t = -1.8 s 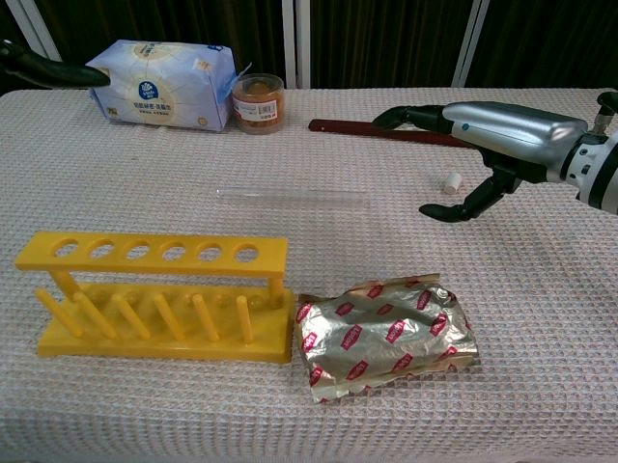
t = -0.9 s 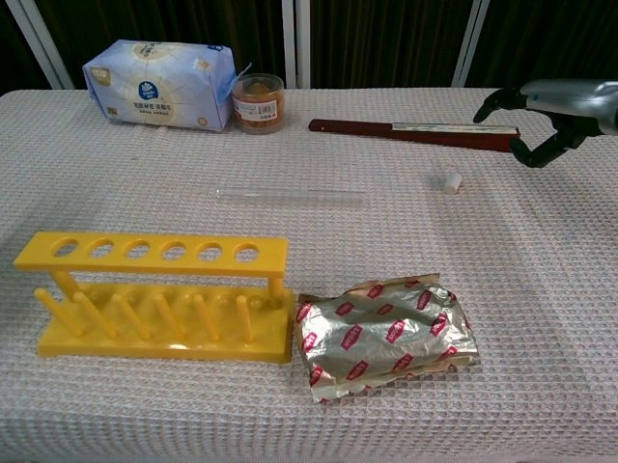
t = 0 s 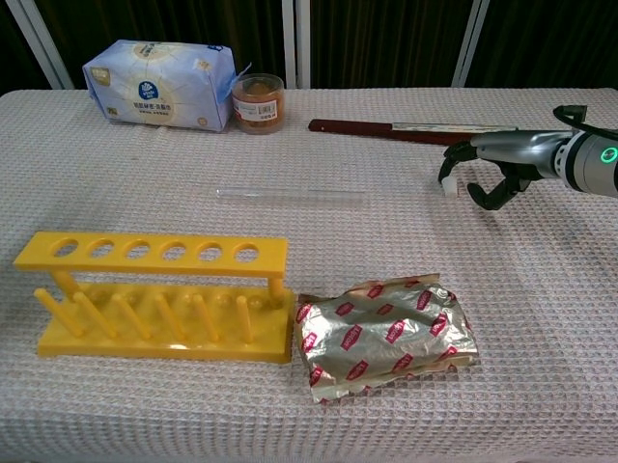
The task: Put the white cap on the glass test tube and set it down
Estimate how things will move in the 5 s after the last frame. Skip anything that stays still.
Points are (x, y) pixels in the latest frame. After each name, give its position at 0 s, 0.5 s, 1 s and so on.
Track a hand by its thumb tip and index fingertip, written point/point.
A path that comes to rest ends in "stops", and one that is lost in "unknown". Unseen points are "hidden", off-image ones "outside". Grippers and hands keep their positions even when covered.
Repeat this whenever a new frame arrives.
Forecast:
white cap: (450, 186) (452, 194) (461, 194) (460, 193) (459, 192) (459, 191) (457, 189) (539, 82) (578, 85) (580, 92) (581, 99)
left robot hand: outside outside outside outside outside outside outside (70, 133)/(110, 68) (250, 202)/(272, 170) (287, 200)/(299, 177) (300, 202)/(307, 187)
right robot hand: (470, 185)/(440, 181) (483, 197)/(447, 189) (500, 200)/(464, 189) (486, 199)/(460, 179) (473, 198)/(456, 172) (467, 193)/(459, 178) (463, 186)/(458, 176) (551, 80)/(544, 66) (592, 83)/(585, 68) (594, 90)/(589, 75) (594, 97)/(589, 82)

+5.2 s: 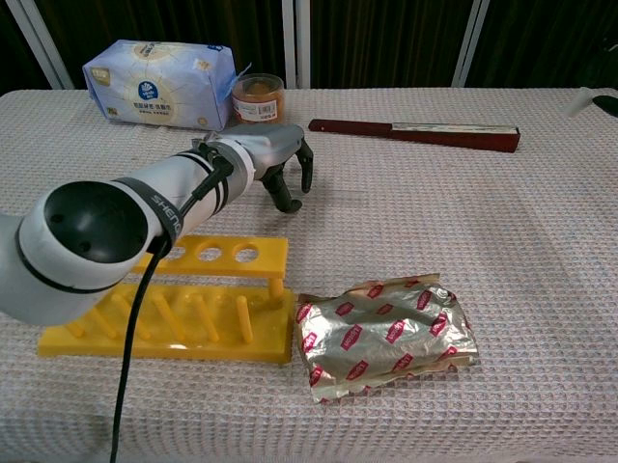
white cap: (580, 101) (583, 99) (523, 30) (453, 3) (422, 7) (403, 8) (394, 11) (396, 16) (397, 58) (365, 143) (352, 182)
glass test tube: (292, 198) (286, 181) (299, 135) (322, 109) (340, 97) (342, 94) (332, 90) (326, 85) (313, 100) (291, 141) (285, 170)
left robot hand: (299, 204)/(306, 191) (295, 190)/(301, 178) (304, 142)/(308, 127) (325, 113)/(327, 98) (342, 101)/(342, 85) (347, 95)/(346, 79) (341, 90)/(339, 75) (338, 87)/(337, 72) (330, 103)/(331, 85) (302, 152)/(310, 134) (287, 167)/(303, 135)
right robot hand: (594, 99)/(589, 85) (599, 97)/(593, 83) (540, 28)/(532, 24) outside (431, 0)/(421, 0) (421, 0)/(412, 0) (412, 3)/(404, 0) (411, 15)/(408, 0) (435, 37)/(439, 0) (534, 17)/(533, 0) (593, 29)/(599, 0)

